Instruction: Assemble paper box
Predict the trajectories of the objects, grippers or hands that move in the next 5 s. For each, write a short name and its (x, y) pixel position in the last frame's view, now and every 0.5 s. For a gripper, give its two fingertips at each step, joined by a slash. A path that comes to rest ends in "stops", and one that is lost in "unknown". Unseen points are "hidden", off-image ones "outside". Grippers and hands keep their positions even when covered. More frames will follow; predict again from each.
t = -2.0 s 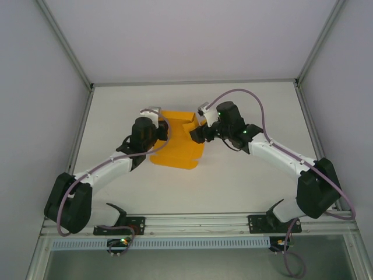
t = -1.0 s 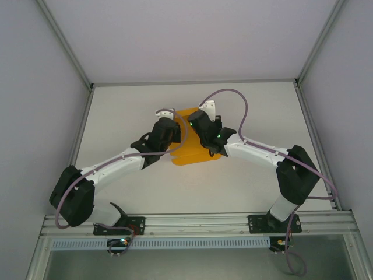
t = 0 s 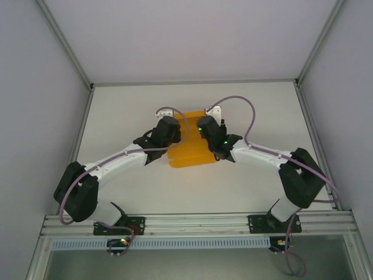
orange paper box: (191, 138) (182, 133) (181, 133) (182, 133) (190, 129) (195, 129) (200, 132) (202, 131) (200, 131) (198, 132) (197, 132)
robot's left gripper: (172, 125)/(173, 125) (162, 121)/(163, 121) (162, 121)/(163, 121) (163, 122)/(164, 122) (170, 120)/(171, 120) (175, 119)/(176, 119) (180, 122)/(181, 122) (183, 121)/(183, 121) (181, 120)/(182, 120) (178, 121)/(178, 121) (178, 122)/(179, 122)
robot's right gripper: (206, 120)/(217, 119) (196, 126)/(215, 118) (192, 118)/(204, 111) (192, 121)/(201, 116) (202, 115)/(203, 114) (209, 113)/(209, 113) (214, 119)/(215, 120) (216, 116)/(224, 118) (213, 115)/(222, 114) (207, 115)/(217, 112) (209, 114)/(212, 113)

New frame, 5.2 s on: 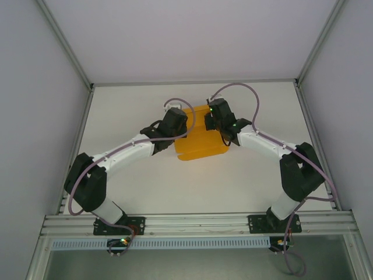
orange paper box: (198, 132) (196, 132) (193, 132) (191, 135) (189, 146) (188, 154) (190, 153) (191, 152) (191, 152) (190, 152) (188, 150)
robot's left gripper: (179, 122)/(180, 122) (182, 121)/(183, 121) (178, 123)/(179, 123) (174, 121)/(175, 121) (181, 139)/(182, 140) (186, 142)/(187, 143) (186, 141)/(188, 145) (186, 129)/(192, 145) (172, 106)/(189, 119) (128, 131)/(148, 129) (127, 134)/(147, 131)
robot's right gripper: (211, 114)/(212, 113) (219, 113)/(219, 113) (209, 118)/(219, 116) (202, 117)/(221, 112) (226, 132)/(248, 132) (229, 137)/(250, 137) (230, 139)/(251, 139) (228, 140)/(249, 139) (214, 141)/(231, 133) (188, 136)/(191, 122) (186, 140)/(186, 132)

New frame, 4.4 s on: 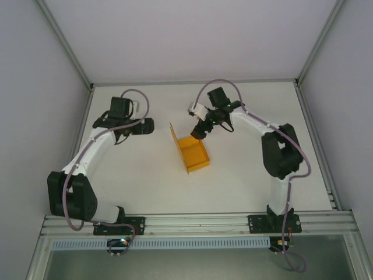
orange paper box: (191, 152) (188, 150) (186, 148) (183, 146) (180, 142) (188, 132) (198, 121) (204, 116) (210, 109) (197, 114) (189, 123)
robot's left gripper: (131, 125)/(151, 123) (127, 134)/(147, 131) (127, 134)/(147, 131) (127, 134)/(146, 131) (126, 134)/(146, 131) (130, 129)/(148, 124) (168, 118)/(179, 117) (185, 117)/(193, 121) (191, 111)/(197, 115) (190, 107)/(197, 110) (137, 128)/(155, 124)
robot's right gripper: (191, 132)/(197, 118) (185, 140)/(185, 130) (188, 138)/(188, 136) (188, 136)/(188, 136) (189, 133)/(190, 133) (199, 122)/(199, 122) (206, 117)/(206, 116) (201, 116)/(202, 116) (200, 110)/(200, 110) (200, 106)/(200, 106) (208, 130)/(208, 129)

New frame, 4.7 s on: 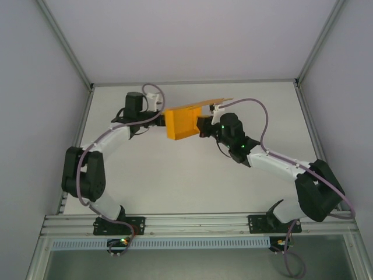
orange paper box: (188, 119) (190, 126) (192, 132) (194, 139) (195, 139) (195, 136) (192, 129) (190, 124) (188, 122) (188, 124) (190, 127)
robot's left gripper: (171, 115)/(182, 114) (128, 133)/(148, 129) (131, 132)/(150, 128) (139, 129)/(157, 128) (139, 129)/(157, 129) (138, 130)/(156, 128) (177, 123)/(187, 126) (185, 118)/(192, 123) (180, 118)/(191, 120) (177, 120)/(190, 123) (156, 119)/(172, 121)
robot's right gripper: (198, 116)/(198, 116) (211, 142)/(211, 142) (206, 149)/(214, 148) (206, 143)/(216, 143) (208, 150)/(210, 150) (206, 145)/(207, 145) (192, 126)/(192, 126) (190, 122)/(190, 122) (191, 118)/(193, 118) (194, 118)/(195, 118) (208, 128)/(209, 128)

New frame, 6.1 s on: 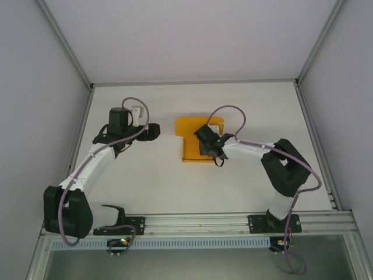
orange paper box: (199, 137) (201, 137) (199, 135) (194, 132) (190, 129) (189, 127) (190, 126) (190, 125) (189, 124) (194, 125) (194, 137)
robot's left gripper: (139, 126)/(158, 126) (140, 127)/(158, 127) (140, 127)/(158, 128) (161, 126)/(175, 127) (184, 120)/(191, 126) (182, 120)/(191, 125) (181, 122)/(193, 129) (179, 122)/(191, 129) (178, 119)/(191, 127) (159, 117)/(176, 120) (136, 123)/(156, 123)
robot's right gripper: (204, 147)/(215, 146) (211, 148)/(217, 148) (214, 148)/(214, 148) (202, 129)/(202, 129) (194, 125)/(194, 125) (196, 123)/(196, 123) (196, 126)/(196, 126) (194, 126)/(194, 126) (194, 123)/(194, 123) (203, 126)/(203, 126) (208, 150)/(208, 150)

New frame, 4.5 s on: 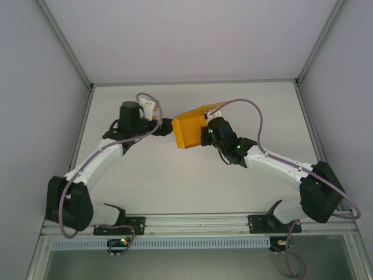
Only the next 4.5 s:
orange paper box: (194, 125) (194, 137) (194, 142) (194, 142) (194, 142) (194, 139) (194, 130) (194, 121) (195, 119) (192, 121)
robot's left gripper: (158, 117)/(175, 120) (136, 123)/(156, 123) (138, 123)/(157, 124) (146, 125)/(164, 130) (164, 127)/(175, 137) (169, 128)/(174, 134) (176, 130)/(176, 130) (178, 108)/(178, 108) (180, 105)/(181, 105) (179, 109)/(180, 109)
robot's right gripper: (204, 126)/(204, 126) (208, 150)/(208, 150) (205, 153)/(214, 150) (202, 132)/(222, 124) (202, 128)/(210, 113) (208, 132)/(212, 121) (212, 126)/(212, 126) (211, 111)/(211, 111) (207, 107)/(208, 107) (204, 112)/(205, 113)

